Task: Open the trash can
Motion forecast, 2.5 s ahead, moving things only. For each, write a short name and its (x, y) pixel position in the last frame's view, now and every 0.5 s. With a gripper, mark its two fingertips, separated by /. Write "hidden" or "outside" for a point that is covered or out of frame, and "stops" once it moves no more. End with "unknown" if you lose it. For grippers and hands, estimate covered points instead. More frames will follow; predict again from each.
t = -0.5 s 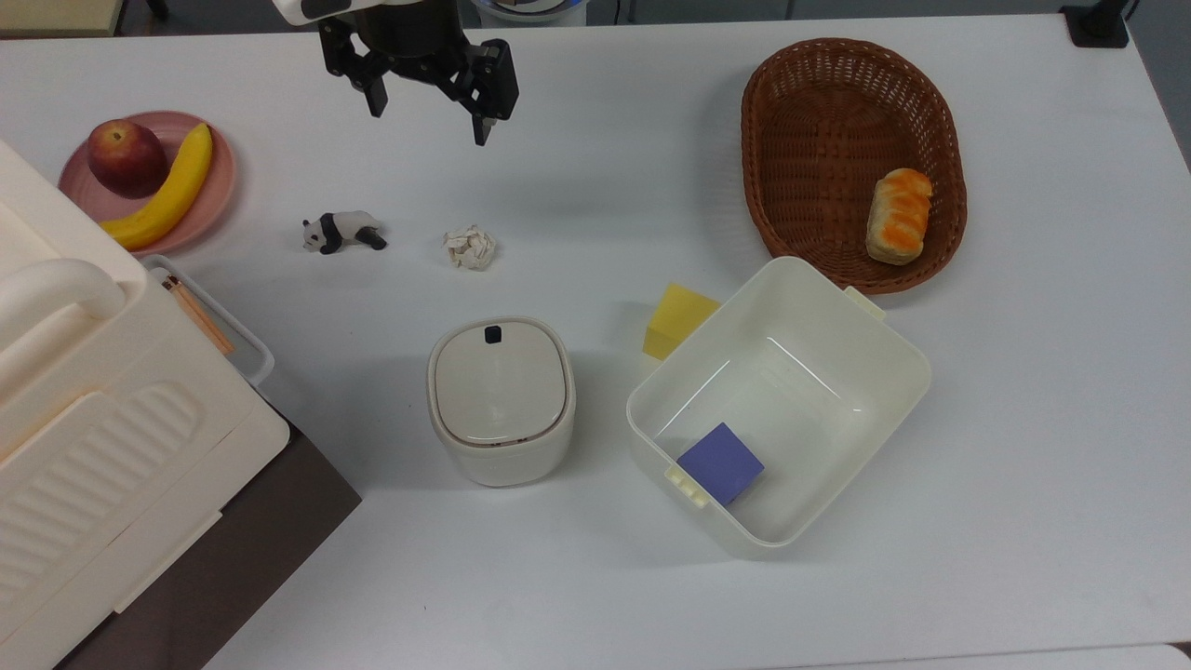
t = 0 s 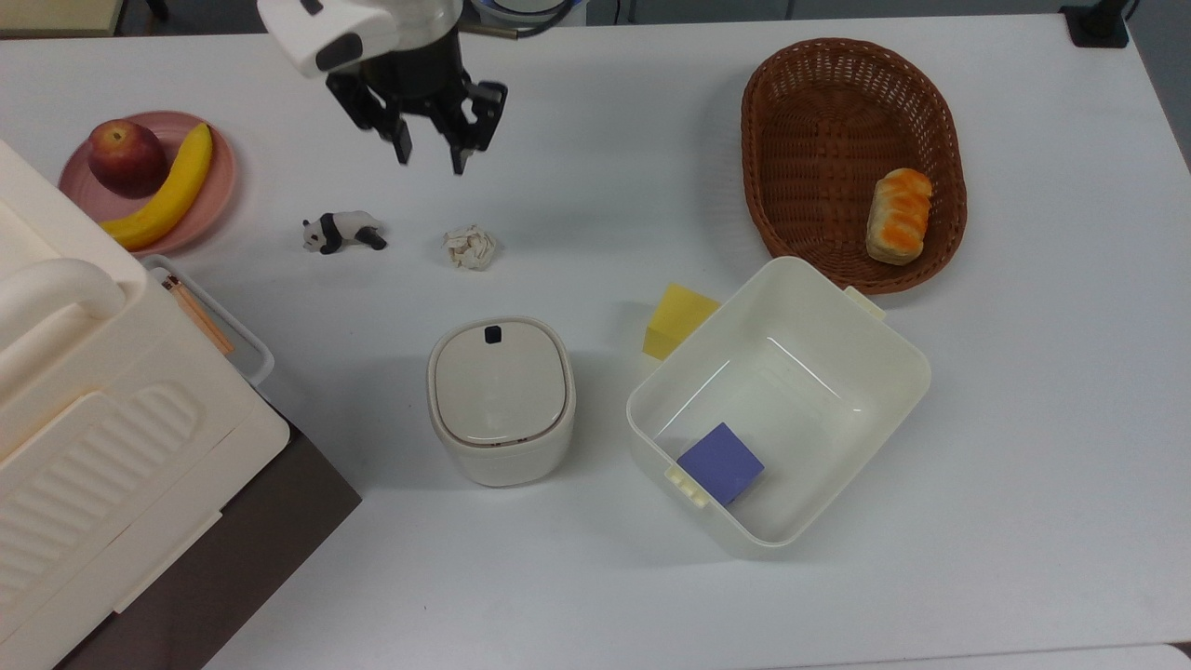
black robot gripper: (404, 164)/(458, 173) (428, 227)/(440, 227) (463, 318)/(472, 318) (497, 367)/(505, 367) (486, 323)/(501, 324) (439, 194)/(478, 195)

